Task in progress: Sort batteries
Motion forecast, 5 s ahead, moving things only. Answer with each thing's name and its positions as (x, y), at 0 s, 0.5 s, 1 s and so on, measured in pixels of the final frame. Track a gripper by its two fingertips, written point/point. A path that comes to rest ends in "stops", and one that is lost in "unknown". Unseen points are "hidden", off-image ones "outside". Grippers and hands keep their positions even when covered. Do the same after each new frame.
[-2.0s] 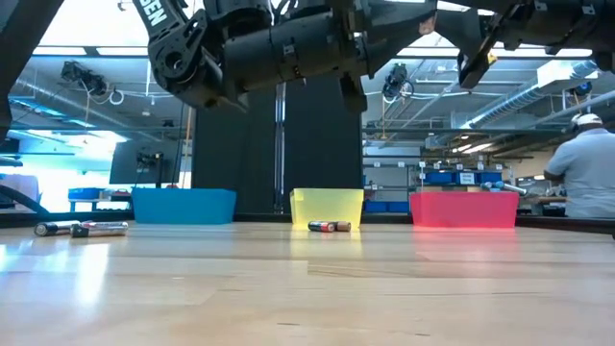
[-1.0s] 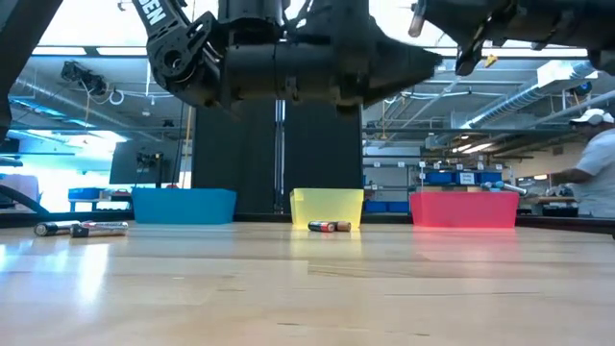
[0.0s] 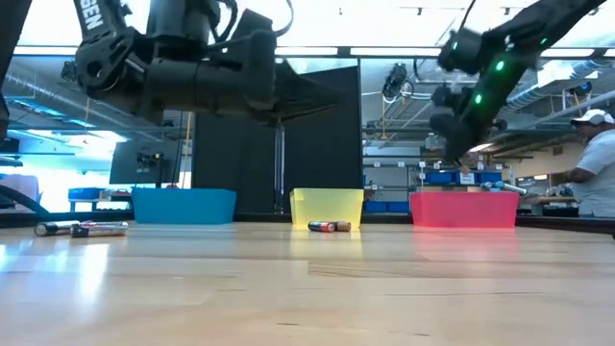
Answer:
copper and black battery: (460, 164) (452, 190) hidden hidden hidden hidden hidden hidden hidden hidden hidden
silver and black battery: (99, 231) (99, 231) (99, 231) (99, 231) (99, 231) (99, 231) (99, 231) (100, 227) (104, 219) (151, 194) (199, 168)
dark battery: (95, 227) (95, 227) (95, 227) (95, 227) (95, 227) (95, 227) (95, 227) (90, 227) (78, 227) stops
robot's left gripper: (340, 98)/(342, 95) (323, 104)/(323, 103) (323, 106)/(323, 106) (318, 109)/(318, 109) (263, 128)/(262, 128) (161, 191)/(160, 190) (131, 212)/(131, 208) (111, 234)/(112, 233) (123, 219)/(122, 218) (218, 152)/(219, 152) (208, 168)/(210, 168)
robot's right gripper: (446, 163)/(449, 162) (445, 189)/(448, 188) (460, 219)/(464, 218) (453, 201)/(466, 198) (445, 139)/(446, 139) (393, 136)/(393, 136) (380, 146)/(380, 146) (379, 144)/(380, 145) (376, 141)/(377, 142) (376, 141)/(377, 141) (374, 135)/(374, 135)

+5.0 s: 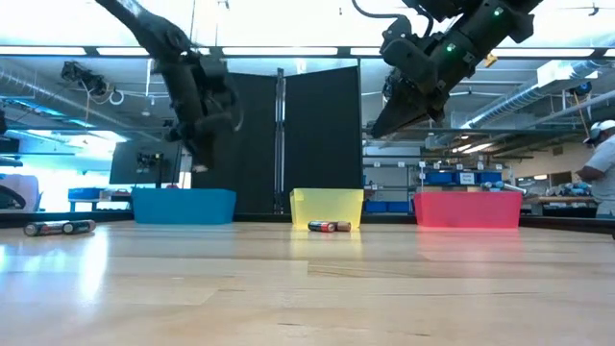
silver and black battery: (46, 229) (57, 229) (61, 228) (55, 228) (58, 228) stops
dark battery: (79, 227) (89, 227) (99, 227) stops
red and black battery: hidden hidden hidden hidden hidden hidden hidden hidden (448, 201) (332, 161) hidden
robot's left gripper: (208, 168)/(210, 168) (208, 209)/(210, 209) (203, 212)/(207, 213) (211, 187)/(216, 189) (242, 148)/(246, 148) (250, 140)/(252, 138) (249, 138)/(251, 137) (249, 139)/(250, 138) (260, 110)/(262, 108) (264, 85)/(264, 81) (263, 86)/(264, 81)
robot's right gripper: (374, 135)/(374, 135) (372, 132)/(372, 133) (372, 132)/(372, 133) (374, 130)/(375, 131) (443, 151)/(442, 153) (599, 201)/(579, 198) outside outside (403, 182)/(403, 181) (321, 153)/(324, 153) (322, 190)/(324, 190)

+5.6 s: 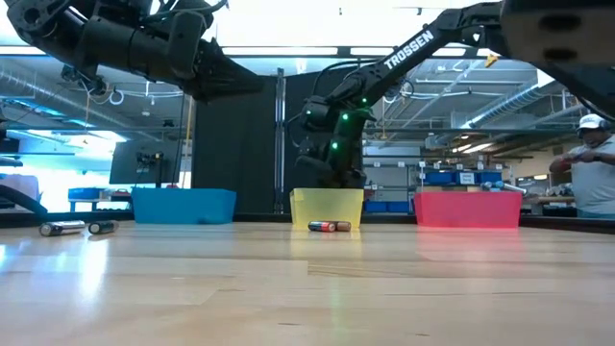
copper and black battery: (338, 226) (338, 226) (338, 226) (338, 226) (338, 226) (338, 226) (338, 226) (338, 226) (337, 226) (336, 226) (372, 201)
robot's right gripper: (321, 209)/(324, 209) (318, 200)/(325, 200) (314, 163)/(314, 164) (333, 197)/(335, 197) (338, 206)/(346, 206) (338, 207)/(345, 207) (342, 217)/(349, 216) (343, 217)/(349, 218) (342, 225)/(347, 226) (339, 231)/(343, 231) (341, 216)/(344, 217)

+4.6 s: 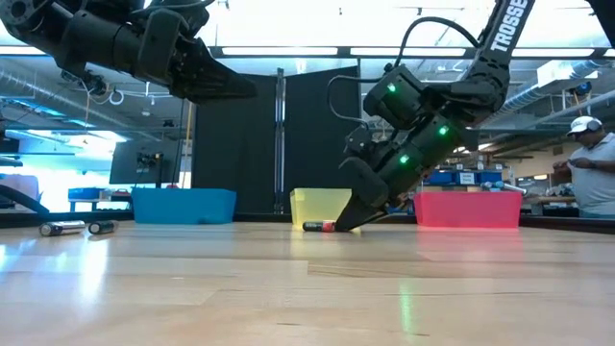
copper and black battery: (335, 226) (382, 195) (428, 164) hidden hidden hidden hidden hidden hidden hidden hidden
red and black battery: (318, 227) (319, 227) (319, 227) (324, 226) (331, 225) (336, 225) stops
robot's right gripper: (340, 235)/(343, 235) (342, 201)/(344, 202) (421, 155)/(426, 155) (446, 201)/(451, 201) (449, 215)/(459, 215) (446, 156)/(456, 156) (524, 135)/(525, 138) outside outside outside outside

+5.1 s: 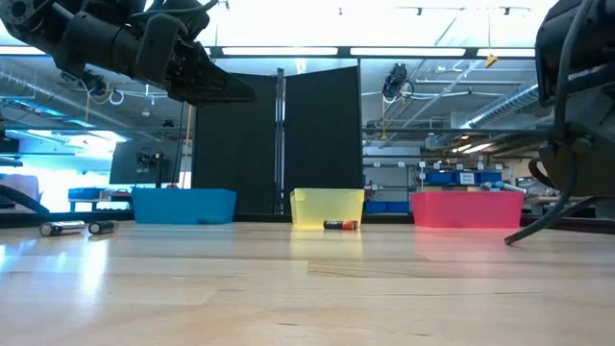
silver and black battery: hidden hidden hidden hidden hidden hidden hidden (332, 86) (321, 59) (320, 52) (320, 52)
robot's left gripper: (256, 96)/(254, 93) (256, 96)/(254, 92) (254, 133)/(254, 125) (260, 138)/(259, 131) (260, 138)/(259, 132) (262, 137)/(261, 130) (279, 104)/(277, 94) (286, 70)/(282, 58) (297, 36)/(291, 18) (320, 39)/(316, 23) (332, 37)/(330, 24)
robot's right gripper: outside outside outside outside outside outside (457, 178)/(454, 177) (330, 88)/(331, 90) (318, 61)/(320, 64) (316, 54)/(318, 58) (317, 54)/(318, 57)

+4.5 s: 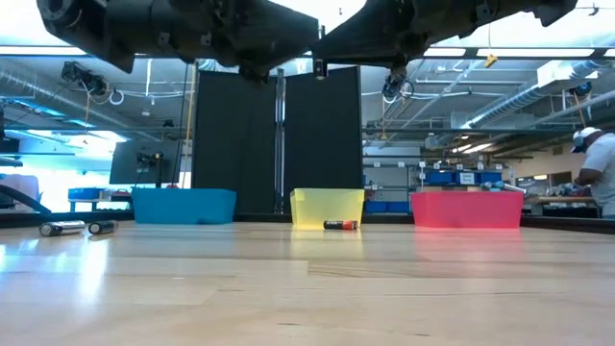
silver and black battery: (320, 52) (320, 52) (319, 49) (309, 45) (258, 74) (202, 134) (188, 180) hidden hidden hidden hidden
robot's left gripper: (320, 39)/(316, 23) (332, 37)/(330, 24) (332, 30)/(331, 24) (326, 12)/(324, 6) (269, 66)/(270, 64) (215, 127)/(217, 126) (196, 188)/(199, 188) (191, 216)/(193, 216) (195, 217)/(197, 217) (193, 211)/(201, 211) (200, 172)/(209, 172)
robot's right gripper: (316, 54)/(318, 58) (317, 54)/(318, 57) (316, 51)/(317, 55) (312, 43)/(320, 60) (327, 85)/(335, 91) (325, 95)/(334, 99) (325, 96)/(334, 100) stops

